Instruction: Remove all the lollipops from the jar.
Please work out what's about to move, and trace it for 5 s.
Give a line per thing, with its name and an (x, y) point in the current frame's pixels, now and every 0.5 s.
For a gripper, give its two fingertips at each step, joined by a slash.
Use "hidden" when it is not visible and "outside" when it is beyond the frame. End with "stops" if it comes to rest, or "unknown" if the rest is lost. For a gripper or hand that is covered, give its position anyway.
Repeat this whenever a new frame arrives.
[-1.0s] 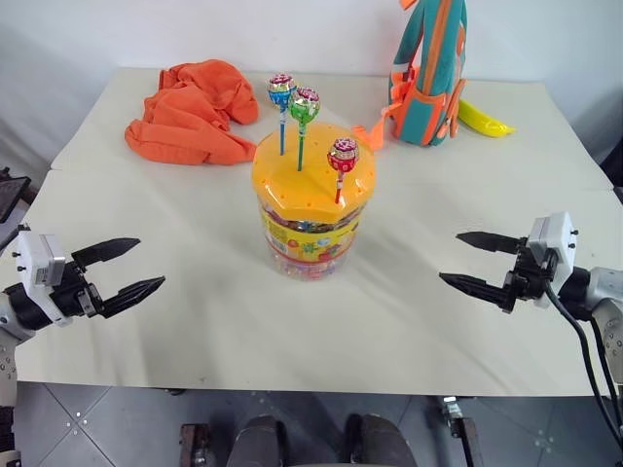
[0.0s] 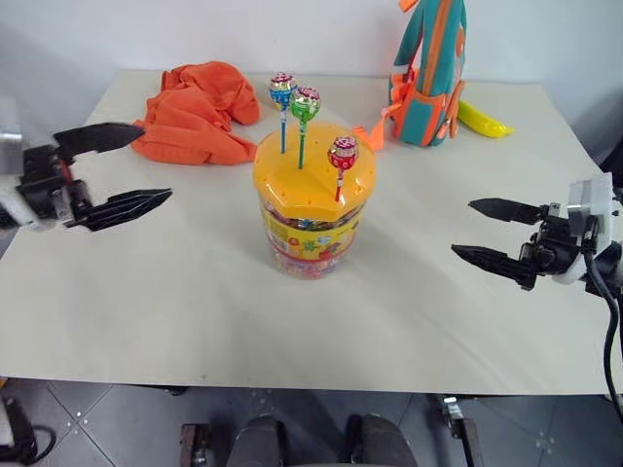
blue lollipop: (282, 106) (282, 106) (284, 104) (222, 146) (145, 199) (91, 257) (85, 272) (81, 275) hidden hidden hidden
green lollipop: (304, 122) (304, 122) (306, 120) (297, 117) (285, 114) (288, 111) (286, 110) (283, 109) (280, 108) (267, 108) (212, 103)
red lollipop: (342, 163) (342, 163) (344, 161) (336, 160) (325, 158) (325, 155) (324, 154) (319, 154) (316, 153) (314, 155) (306, 152)
candy jar with yellow lid: (312, 197) (312, 197) (314, 197) (310, 195) (305, 194) (307, 193) (306, 193) (303, 192) (301, 192) stops
left gripper: (145, 131)/(172, 192) (258, 101)/(263, 163) (291, 115)/(291, 161) (230, 159)/(230, 184) (150, 212)/(151, 223) (98, 266)/(98, 269) (130, 221)/(141, 235) (203, 114)/(226, 155) (268, 120)/(267, 175) (282, 124)/(281, 150) (222, 124)/(222, 139)
right gripper: (468, 203)/(451, 246) (474, 175)/(455, 225) (477, 168)/(457, 225) (477, 167)/(460, 225) (469, 170)/(459, 230) (458, 169)/(452, 228) (458, 164)/(449, 221) (466, 158)/(454, 216) (474, 155)/(461, 218) (472, 154)/(459, 219) (473, 150)/(461, 213)

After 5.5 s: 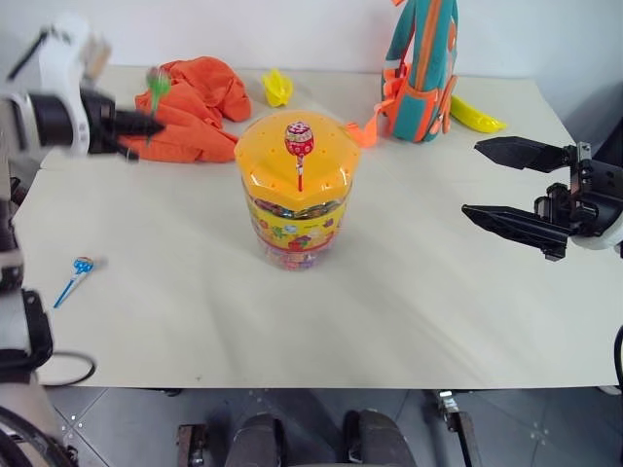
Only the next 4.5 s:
blue lollipop: (76, 278) (81, 276) (83, 274) (81, 274) (71, 280) (61, 287) (57, 290) stops
green lollipop: (156, 98) (137, 208) (126, 276) (122, 274) (115, 278) (108, 284) (104, 287) stops
red lollipop: (299, 149) (308, 148) (313, 148) (309, 148) (298, 149) (323, 126) (379, 84) (447, 107) (452, 204) (454, 243)
candy jar with yellow lid: (297, 188) (302, 187) (305, 187) (302, 187) (292, 188) (284, 189) stops
left gripper: (163, 125)/(164, 127) (144, 220)/(145, 224) (141, 256)/(146, 265) (157, 158)/(174, 189) (156, 149)/(164, 202) (152, 165)/(153, 223) (147, 171)/(146, 231) (138, 180)/(135, 240) (142, 193)/(145, 244) (144, 197)/(154, 241)
right gripper: (474, 146)/(462, 207) (467, 148)/(456, 209) (459, 150)/(448, 211) (435, 151)/(426, 214) (325, 159)/(320, 226) (319, 141)/(317, 191) (368, 103)/(367, 128) (434, 120)/(435, 124) (450, 208)/(450, 210) (471, 233)/(450, 245)

